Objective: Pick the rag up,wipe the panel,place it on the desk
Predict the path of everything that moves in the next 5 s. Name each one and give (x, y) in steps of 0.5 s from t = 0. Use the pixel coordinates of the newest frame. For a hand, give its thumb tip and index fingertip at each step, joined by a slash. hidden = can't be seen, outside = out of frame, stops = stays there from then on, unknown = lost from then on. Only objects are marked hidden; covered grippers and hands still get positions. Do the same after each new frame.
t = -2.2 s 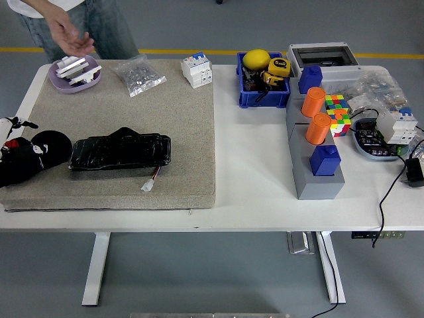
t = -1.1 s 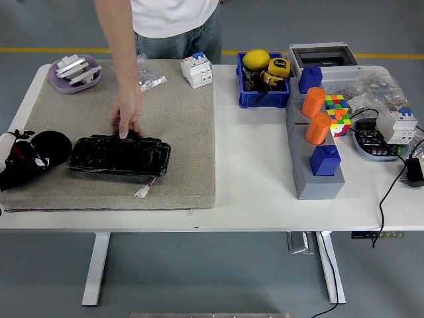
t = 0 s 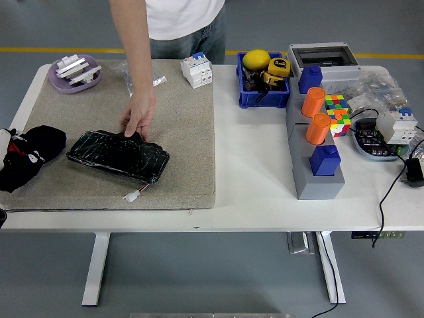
black rag with red and white markings: (28, 156) (34, 137) (56, 138) (80, 147) (106, 153) (140, 167) (134, 165) (100, 155) (65, 150) (69, 150) (99, 154)
left robot hand: (18, 150)/(26, 139) (22, 131)/(30, 119) (45, 131)/(53, 118) (72, 141)/(79, 128) (99, 147)/(106, 133) (134, 159)/(143, 145) (127, 157)/(136, 145) (92, 148)/(98, 136) (58, 145)/(63, 133) (62, 144)/(68, 132) (92, 148)/(99, 134)

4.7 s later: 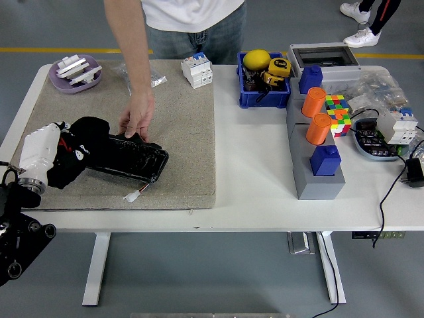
black rag with red and white markings: (74, 150) (115, 157) (133, 163) (117, 158) (86, 153) (67, 150) (89, 153) (128, 162) (137, 166) (115, 159) (79, 152)
left robot hand: (68, 144)/(74, 131) (109, 151)/(116, 137) (127, 155)/(135, 142) (111, 151)/(118, 138) (80, 147)/(85, 135) (60, 145)/(65, 133) (82, 146)/(87, 134) (122, 154)/(129, 141) (131, 158)/(138, 145) (108, 152)/(114, 140) (73, 147)/(77, 135)

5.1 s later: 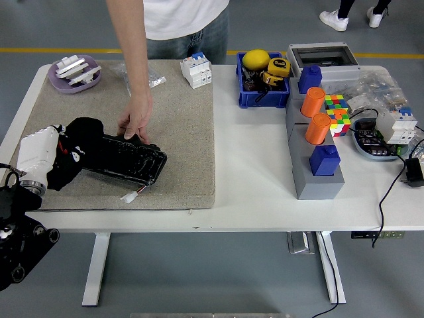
black rag with red and white markings: (72, 151) (56, 150) (40, 146) (35, 148) (36, 153) stops
left robot hand: (66, 146)/(70, 134) (50, 146)/(53, 133) (33, 141)/(35, 129) (28, 144)/(32, 131) (27, 148)/(34, 134) (25, 150)/(36, 135) (23, 149)/(39, 131) (18, 146)/(35, 121) (7, 142)/(27, 109) (15, 112)/(13, 96) (27, 105)/(18, 94)
human hand: (127, 138)/(137, 139) (127, 137)/(137, 138) (132, 127)/(138, 133) (137, 111)/(136, 124) outside outside outside outside outside outside outside

